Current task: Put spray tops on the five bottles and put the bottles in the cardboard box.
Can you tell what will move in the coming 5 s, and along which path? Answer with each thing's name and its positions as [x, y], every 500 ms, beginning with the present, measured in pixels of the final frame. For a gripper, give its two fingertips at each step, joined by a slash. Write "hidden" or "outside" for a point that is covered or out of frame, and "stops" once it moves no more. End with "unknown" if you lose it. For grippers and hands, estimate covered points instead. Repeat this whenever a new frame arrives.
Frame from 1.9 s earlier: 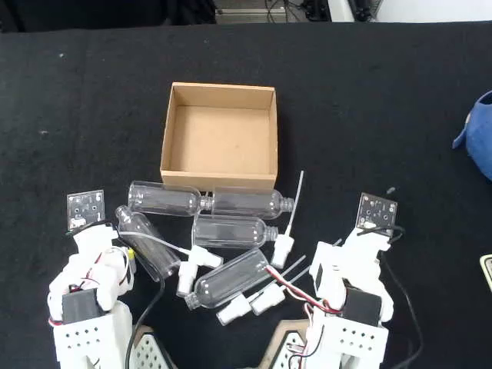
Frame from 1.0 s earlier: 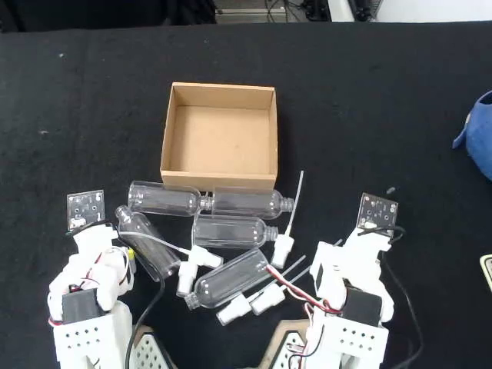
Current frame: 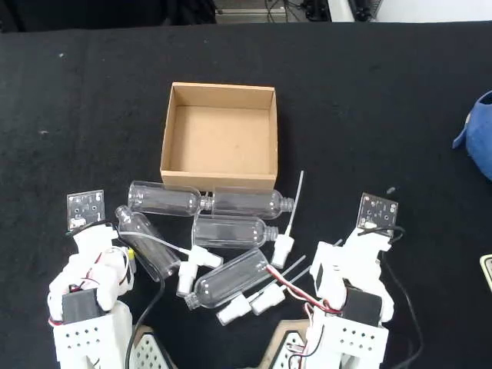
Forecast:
clear plastic bottle: [147, 244] [147, 244] [147, 244] [147, 244] hidden hidden hidden [147, 244] [147, 244] hidden [128, 249]
left gripper: [131, 252]/[123, 254] [79, 235]/[71, 239] [61, 232]/[52, 237] [65, 238]/[55, 243] [43, 247]/[36, 252] [22, 255]/[17, 262] [5, 260]/[1, 268] [5, 255]/[1, 262] [10, 249]/[3, 257] [11, 249]/[4, 257] [17, 248]/[8, 256]
right gripper: [343, 258]/[351, 260] [337, 227]/[346, 227] [312, 208]/[321, 204] [274, 197]/[283, 188] [233, 220]/[243, 206] [192, 243]/[204, 225] [159, 260]/[172, 239] [157, 253]/[170, 235] [159, 257]/[169, 240] [151, 257]/[161, 241] [141, 253]/[151, 237]

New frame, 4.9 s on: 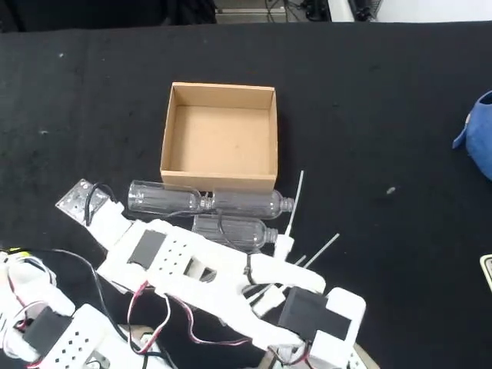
clear plastic bottle: [129, 249] [123, 248] [123, 248] [123, 248] [121, 248] [109, 246] [51, 257] [38, 277] [25, 288] [20, 286] [16, 281]
left gripper: [12, 250]/[5, 258] [34, 241]/[20, 248] [71, 209]/[37, 229] [115, 228]/[76, 242] [134, 235]/[98, 249] [127, 236]/[93, 249] [70, 269]/[37, 272] [40, 297]/[18, 288] [32, 301]/[11, 289] [45, 298]/[16, 291] [53, 289]/[19, 289]
right gripper: [138, 257]/[148, 241] [151, 237]/[163, 220] [309, 163]/[327, 160] [326, 184]/[344, 183] [333, 192]/[351, 192] [334, 191]/[352, 191] [333, 193]/[352, 193] stops

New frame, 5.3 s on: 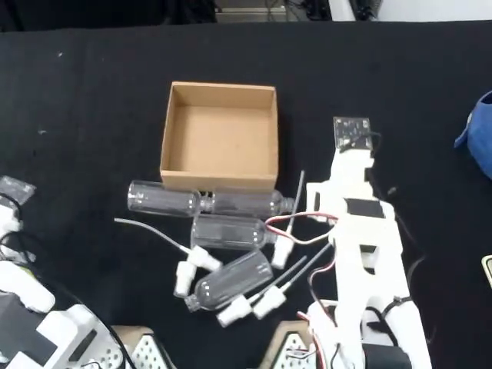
clear plastic bottle: [8, 275] [22, 255] [44, 244] [37, 238] [37, 242] stops
left gripper: [35, 275]/[6, 281] [46, 238]/[14, 254] [57, 207]/[22, 228] [37, 201]/[8, 224] [37, 205]/[9, 228] stops
right gripper: [332, 195]/[351, 195] [329, 195]/[347, 193] [284, 217]/[302, 208] [214, 253]/[229, 235] [189, 255]/[204, 235] [184, 261]/[198, 240] [185, 264]/[198, 245] [188, 258]/[200, 240] [188, 251]/[201, 232] [186, 257]/[199, 239] [185, 254]/[198, 236]

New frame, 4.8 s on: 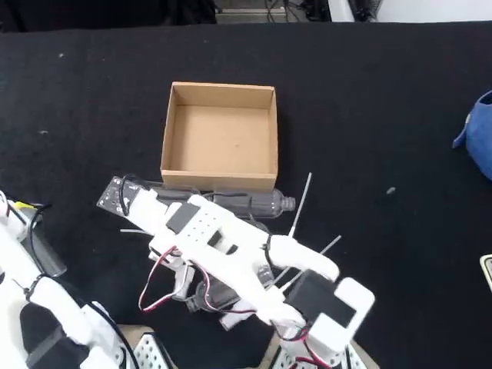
clear plastic bottle: [37, 243] [37, 243] [36, 244] [32, 245] [9, 254] hidden hidden hidden hidden hidden hidden
white spray top: [186, 268] [186, 268] [186, 268] [186, 268] [186, 268] [184, 271] [178, 270] [161, 259] [131, 239] [128, 200] [176, 142]
right gripper: [184, 260]/[198, 241] [186, 246]/[199, 227] [189, 248]/[202, 229] [195, 275]/[206, 252] [191, 278]/[194, 254] [189, 281]/[183, 260] [179, 279]/[174, 265] [157, 269]/[153, 259] [123, 247]/[122, 238] [118, 202]/[122, 193] [162, 134]/[173, 126]

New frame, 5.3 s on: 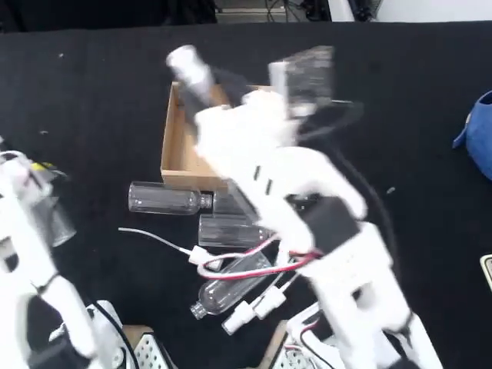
clear plastic bottle: [46, 208] [42, 213] [38, 218] [34, 223] [24, 243] [23, 251] hidden hidden hidden hidden [22, 251]
white spray top: [204, 108] hidden hidden hidden hidden hidden hidden hidden hidden [397, 208] [397, 209]
left gripper: [54, 167]/[22, 192] [56, 189]/[23, 206] [59, 210]/[24, 219] [61, 232]/[25, 232] [62, 260]/[25, 254] [58, 263]/[24, 262] [50, 262]/[18, 264] [42, 264]/[12, 265] [35, 266]/[6, 266] [46, 255]/[15, 260] [55, 257]/[22, 260]
right gripper: [189, 93]/[203, 85] [260, 125]/[272, 121] [332, 156]/[342, 156] [403, 188]/[411, 191] [403, 188]/[411, 191] [403, 188]/[411, 192] [403, 188]/[411, 192] [403, 187]/[412, 191] [404, 186]/[412, 190] [389, 201]/[399, 198] [387, 203]/[397, 198]

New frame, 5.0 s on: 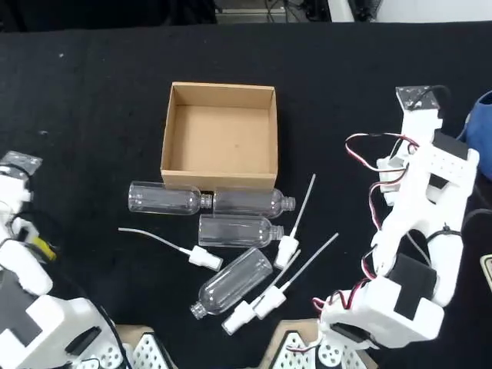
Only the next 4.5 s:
clear plastic bottle: [22, 251] [17, 260] [13, 269] [12, 273] [15, 268] [22, 254] [29, 240] [30, 236] stops
white spray top: [397, 209] [396, 209] [395, 208] [394, 208] [395, 209] [400, 214] [405, 220] hidden hidden hidden
left gripper: [55, 257]/[22, 260] [49, 267]/[17, 269] [43, 277]/[12, 279] [41, 282]/[10, 284] [45, 277]/[13, 279] [50, 262]/[17, 264] [56, 246]/[21, 249] [57, 243]/[22, 246] stops
right gripper: [387, 203]/[397, 198] [387, 202]/[396, 198] [386, 202]/[395, 197] [385, 201]/[394, 197] [386, 202]/[395, 198] [391, 208]/[400, 203] [396, 213]/[405, 208] [397, 220]/[406, 215] [398, 228]/[407, 223] [399, 234]/[409, 230]

